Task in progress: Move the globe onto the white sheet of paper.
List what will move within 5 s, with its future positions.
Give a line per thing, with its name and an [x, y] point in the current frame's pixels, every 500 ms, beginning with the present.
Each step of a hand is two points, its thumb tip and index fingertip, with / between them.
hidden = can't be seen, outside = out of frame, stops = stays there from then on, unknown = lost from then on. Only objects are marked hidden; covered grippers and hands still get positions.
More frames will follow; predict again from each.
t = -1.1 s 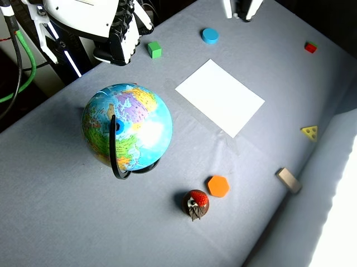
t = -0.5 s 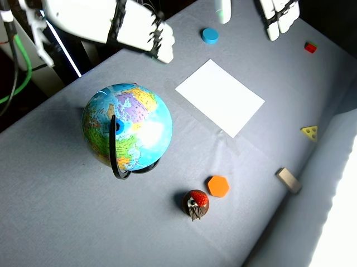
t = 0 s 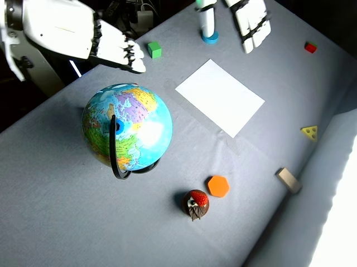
desk globe on black stand: [127, 129] [127, 129] [127, 129] [127, 129] [127, 129] [129, 129] [146, 124] [175, 112] [201, 95] [215, 81] [224, 76]
left robot hand: [116, 32]/[139, 49] [66, 59]/[108, 88] [47, 81]/[96, 104] [50, 109]/[96, 125] [68, 123]/[112, 140] [83, 132]/[126, 146] [96, 128]/[141, 141] [120, 117]/[165, 131] [144, 102]/[185, 117] [158, 92]/[196, 105] [167, 86]/[203, 99]
right robot hand: [208, 36]/[248, 53] [181, 54]/[218, 69] [180, 62]/[215, 76] [178, 66]/[211, 80] [176, 67]/[208, 81] [177, 66]/[210, 81] [174, 66]/[206, 81] [171, 65]/[204, 80] [171, 63]/[203, 79] [171, 61]/[204, 77] [170, 61]/[202, 76]

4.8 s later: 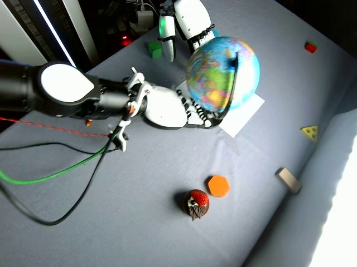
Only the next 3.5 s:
desk globe on black stand: [221, 78] [228, 73] [232, 66] stops
left robot hand: [164, 90]/[200, 102] [171, 81]/[208, 95] [175, 76]/[209, 88] [167, 71]/[202, 85] [133, 85]/[175, 114] [116, 82]/[156, 115] [105, 73]/[139, 108] [96, 66]/[126, 101]
right robot hand: [171, 61]/[203, 76] [168, 61]/[201, 75] [167, 60]/[201, 76] [165, 56]/[198, 72] [143, 54]/[179, 73] [135, 51]/[166, 67] [130, 48]/[157, 59] [126, 46]/[150, 53]

